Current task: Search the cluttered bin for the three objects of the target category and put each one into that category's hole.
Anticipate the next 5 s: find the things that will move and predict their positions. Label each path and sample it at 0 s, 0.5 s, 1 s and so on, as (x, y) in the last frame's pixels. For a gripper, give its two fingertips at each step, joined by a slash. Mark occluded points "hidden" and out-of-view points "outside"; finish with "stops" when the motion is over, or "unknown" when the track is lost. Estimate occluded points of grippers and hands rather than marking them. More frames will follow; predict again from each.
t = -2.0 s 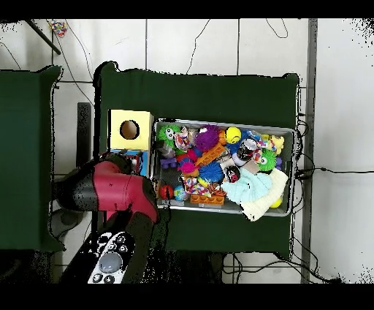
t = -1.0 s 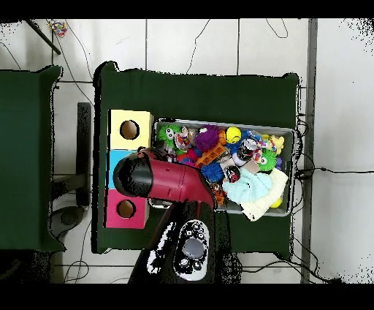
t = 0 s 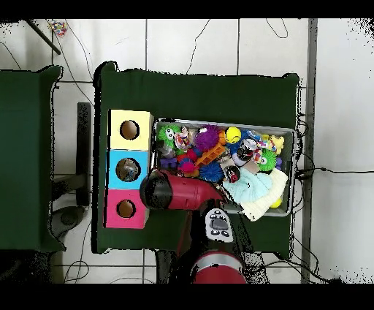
gripper: (165, 171)/(176, 173) (168, 182)/(178, 183) (168, 182)/(178, 183) (168, 182)/(179, 183) (177, 181)/(187, 182) (186, 182)/(196, 183) (186, 183)/(196, 183) (186, 183)/(196, 183) (203, 185)/(214, 185) (209, 186)/(220, 186) (208, 184)/(219, 184)

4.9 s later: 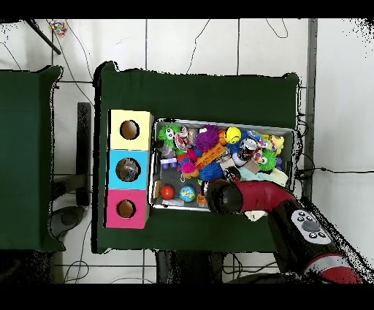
gripper: (209, 184)/(219, 184) (205, 184)/(215, 183) (200, 177)/(210, 176) (198, 173)/(208, 171) (193, 170)/(204, 168) (194, 170)/(204, 168) (194, 170)/(204, 168) (198, 170)/(209, 169) (200, 163)/(212, 163) (198, 155)/(210, 154) (197, 156)/(208, 156)

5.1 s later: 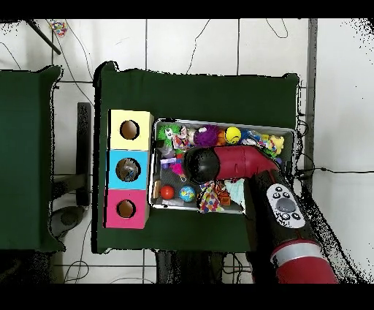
blue spiky toy: hidden hidden (209, 170) (209, 170) (209, 170) (209, 170) (209, 170) (208, 170) (205, 171) (203, 173) (202, 174)
long orange block: hidden (209, 154) (209, 155) (209, 156) (209, 156) (209, 156) (209, 156) (207, 155) (203, 154) (200, 153) (200, 153)
yellow smiley ball: (233, 135) (233, 135) (233, 135) (233, 135) (233, 135) (233, 135) (232, 135) (223, 133) (226, 134) (229, 135) (230, 135)
black and silver can: (248, 148) (248, 148) (248, 148) (247, 149) (247, 149) (247, 148) (248, 145) (241, 138) (245, 144) (249, 150) (245, 152)
gripper: (197, 158)/(208, 158) (201, 161)/(212, 162) (223, 163)/(234, 165) (249, 172)/(260, 174) (249, 174)/(260, 175) (247, 172)/(259, 172) (249, 165)/(260, 164) (237, 147)/(248, 146) (223, 150)/(233, 149) (222, 150)/(232, 150) (218, 153)/(228, 154)

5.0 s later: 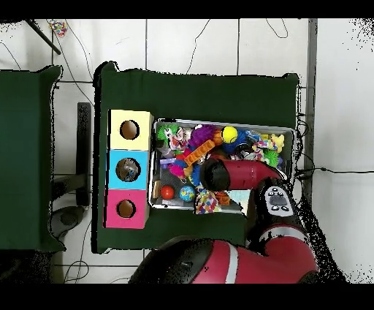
polka-dot cloth: (207, 201) (207, 202) (200, 202) hidden hidden hidden (216, 202) (217, 201) (218, 199) stops
blue spiky toy: (202, 174) (191, 174) hidden hidden hidden hidden (203, 179) stops
long orange block: (200, 153) (200, 153) (200, 161) (201, 163) (203, 161) (205, 160) stops
black and red can: hidden hidden (221, 170) (221, 170) (223, 170) (231, 169) (237, 169) (239, 168) stops
black and silver can: (245, 152) (244, 154) (244, 154) (244, 154) (244, 153) (246, 150) (248, 147) (249, 146) stops
blue and cream knitted cloth: (256, 192) (256, 192) (256, 192) (256, 192) (258, 191) (260, 191) (262, 191) (263, 190) stops
gripper: (220, 152)/(230, 153) (205, 163)/(215, 163) (189, 171)/(199, 173) (184, 174)/(194, 176) (193, 172)/(203, 174) (216, 174)/(225, 177) (220, 175)/(229, 177) (221, 176)/(231, 177) (226, 177)/(236, 177) (229, 178)/(238, 177) (230, 178)/(239, 176)

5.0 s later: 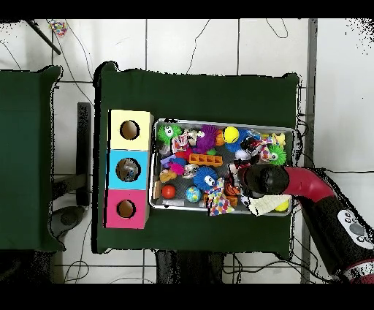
black and red can: (241, 167) (240, 166) (238, 165) (234, 165) (232, 164) (232, 162) (233, 160) (234, 158) (235, 156) (242, 148) (248, 142)
black and silver can: (251, 144) (251, 144) (251, 144) (250, 144) hidden hidden hidden hidden hidden (247, 130) (248, 130)
gripper: (230, 178)/(239, 176) (230, 178)/(239, 176) (230, 178)/(239, 175) (230, 177)/(239, 175) (230, 177)/(239, 174) (230, 174)/(239, 172) (228, 170)/(238, 169) (228, 168)/(238, 167) (230, 168)/(239, 166) (238, 162)/(247, 159) (254, 161)/(264, 158)

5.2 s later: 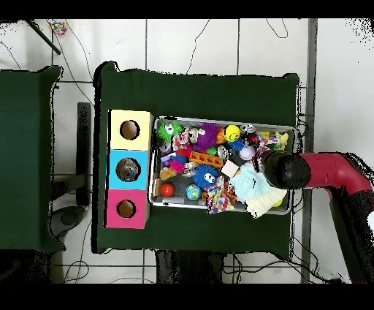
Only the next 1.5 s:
gripper: (259, 158)/(270, 155) (258, 151)/(269, 147) (259, 148)/(269, 144) (254, 148)/(265, 146)

